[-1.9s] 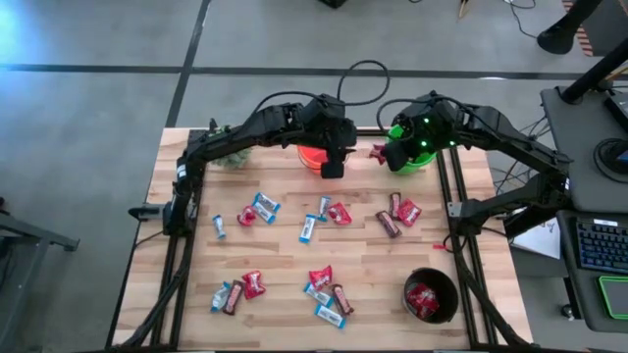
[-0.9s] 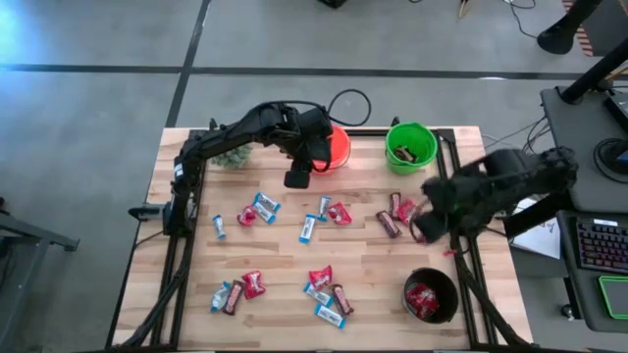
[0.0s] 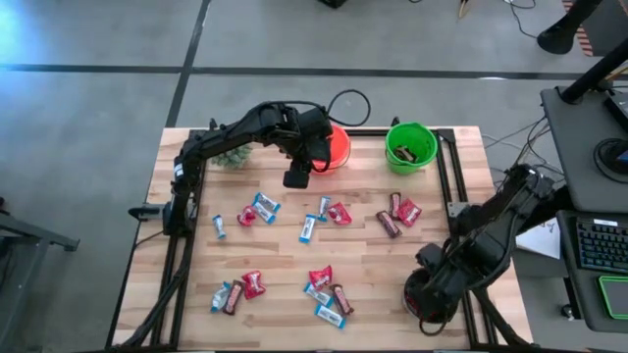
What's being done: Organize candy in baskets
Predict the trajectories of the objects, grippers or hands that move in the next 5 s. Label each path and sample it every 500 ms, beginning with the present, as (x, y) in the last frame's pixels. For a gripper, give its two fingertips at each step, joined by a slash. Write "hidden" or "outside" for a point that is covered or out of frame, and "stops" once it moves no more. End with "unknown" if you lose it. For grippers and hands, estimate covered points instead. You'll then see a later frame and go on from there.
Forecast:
robot's left gripper: (312, 158)/(310, 167) (309, 159)/(307, 169) (308, 155)/(307, 165) (299, 140)/(299, 150) (290, 135)/(292, 145) (279, 125)/(283, 134) (279, 127)/(283, 135) (276, 124)/(279, 133) (264, 120)/(267, 131) (253, 117)/(257, 130) (253, 117)/(256, 130)
robot's right gripper: (437, 295)/(437, 295) (436, 295)/(443, 291) (412, 256)/(420, 251) (398, 219)/(405, 212) (400, 197)/(406, 188) (400, 189)/(404, 182) (401, 187)/(405, 180) (400, 186)/(404, 178) (378, 202)/(384, 190) (365, 225)/(373, 216) (350, 258)/(359, 250)

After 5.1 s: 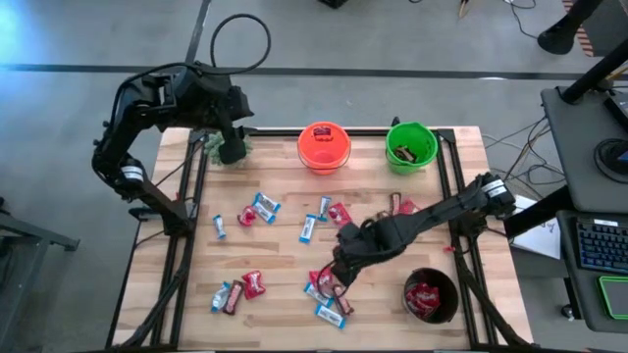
brown candy bar: (342, 299) (342, 299) (342, 299) (342, 299) (343, 300) hidden hidden hidden hidden (423, 139) (420, 136)
robot's left gripper: (253, 116)/(256, 130) (254, 116)/(256, 130) (254, 117)/(256, 130) (254, 117)/(257, 130) (254, 117)/(257, 130) (254, 117)/(257, 130) (254, 117)/(257, 130) (253, 115)/(256, 128) (243, 94)/(249, 107) (231, 76)/(238, 87) (239, 68)/(246, 78)
robot's right gripper: (347, 264)/(355, 256) (340, 285)/(349, 278) (335, 298)/(344, 292) (336, 300)/(345, 294) (335, 301)/(344, 295) (341, 299)/(343, 298) (350, 284)/(350, 283) (370, 225)/(370, 225) (394, 157)/(394, 156) (414, 131)/(414, 131) (417, 121)/(418, 121)

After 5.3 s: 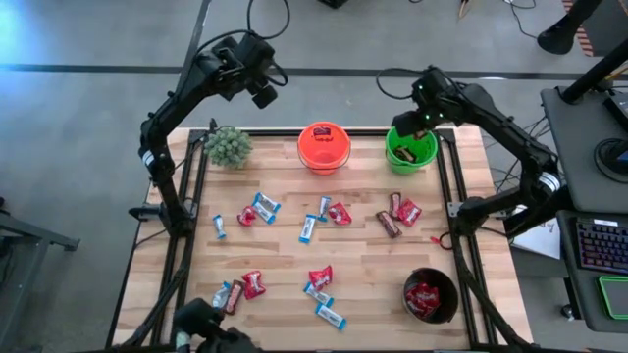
brown candy bar: (418, 133) (414, 138) (410, 143) (406, 147) (406, 147) (406, 147) (406, 147) hidden hidden hidden hidden
robot's left gripper: (249, 66)/(256, 76) (256, 68)/(264, 77) (260, 71)/(268, 80) (253, 71)/(260, 81) (245, 78)/(255, 90) (254, 95)/(262, 106) (247, 97)/(254, 108) (243, 95)/(250, 107) (242, 95)/(249, 107) (249, 120)/(260, 126) (249, 155)/(262, 158)
robot's right gripper: (412, 124)/(413, 123) (415, 122)/(418, 121) (416, 125)/(422, 122) (408, 115)/(415, 112) (393, 117)/(399, 115) (370, 124)/(374, 121) (350, 147)/(352, 144) (322, 169)/(324, 165) (313, 166)/(315, 160) (330, 160)/(331, 152) (344, 161)/(346, 152)

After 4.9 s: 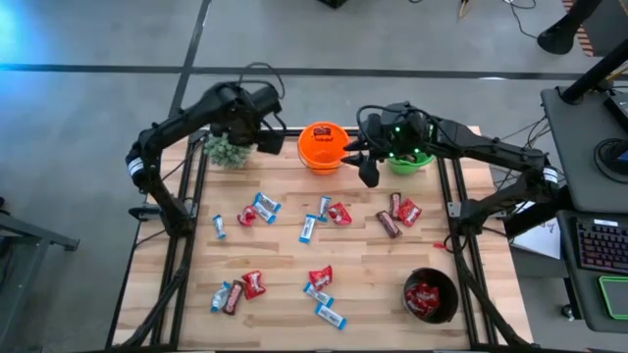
robot's left gripper: (250, 149)/(262, 152) (255, 172)/(267, 175) (253, 181)/(259, 191) (260, 186)/(264, 196) (262, 190)/(263, 201) (270, 189)/(272, 200) (270, 193)/(271, 203) (268, 194)/(269, 205) (270, 183)/(273, 193) (257, 187)/(262, 197) (260, 189)/(266, 198)
robot's right gripper: (342, 159)/(344, 150) (348, 165)/(351, 157) (366, 175)/(369, 167) (366, 174)/(369, 167) (366, 174)/(369, 167) (366, 174)/(369, 167) (366, 174)/(369, 167) (366, 174)/(370, 167) (366, 174)/(370, 168) (366, 174)/(370, 168) (365, 180)/(369, 174)

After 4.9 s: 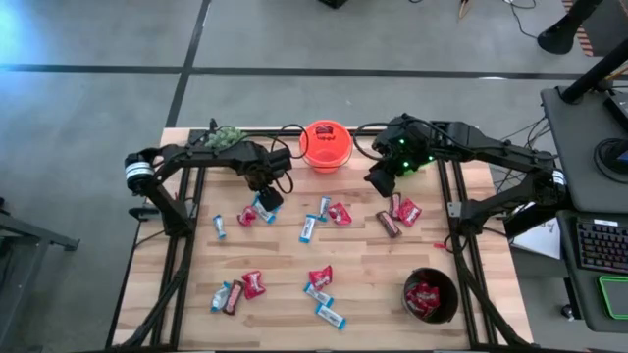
blue and white candy bar: (263, 212) (264, 212) (263, 212) (263, 212) (263, 212) (263, 212) (262, 211) (262, 210) (261, 211) (266, 206) (272, 200)
red candy packet: (246, 216) (246, 216) (246, 216) (246, 216) (246, 216) (246, 216) (245, 215) (244, 217) (235, 231) stops
robot's left gripper: (261, 189)/(267, 197) (257, 199)/(262, 208) (262, 201)/(266, 211) (256, 209)/(257, 220) (261, 208)/(261, 219) (263, 208)/(261, 218) (261, 206)/(258, 217) (263, 205)/(261, 216) (256, 216)/(256, 218) (261, 217)/(261, 217) (270, 199)/(270, 199)

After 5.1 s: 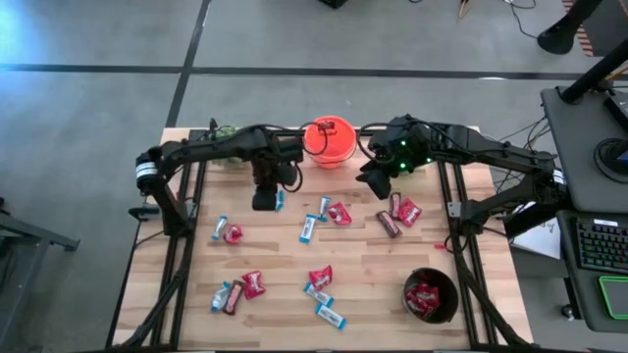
blue and white candy bar: (273, 199) (295, 161) (309, 151) (312, 149) (313, 148) (315, 148) (331, 145) (347, 135) (342, 127) (337, 129) (332, 147)
robot's left gripper: (271, 195)/(271, 195) (297, 162)/(297, 162) (313, 150)/(313, 150) (315, 150)/(315, 150) (315, 150)/(315, 150) (315, 149)/(315, 151) (307, 148)/(308, 160) (298, 142)/(300, 155) (274, 107)/(279, 120) (259, 100)/(265, 113) (258, 99)/(264, 112)
robot's right gripper: (357, 178)/(360, 171) (335, 168)/(337, 160) (321, 161)/(323, 150) (314, 154)/(317, 143) (314, 148)/(315, 145) (316, 147)/(316, 147) (334, 142)/(334, 142) (354, 134)/(354, 133) (344, 120)/(344, 120) (338, 126)/(338, 126) (334, 130)/(336, 127)

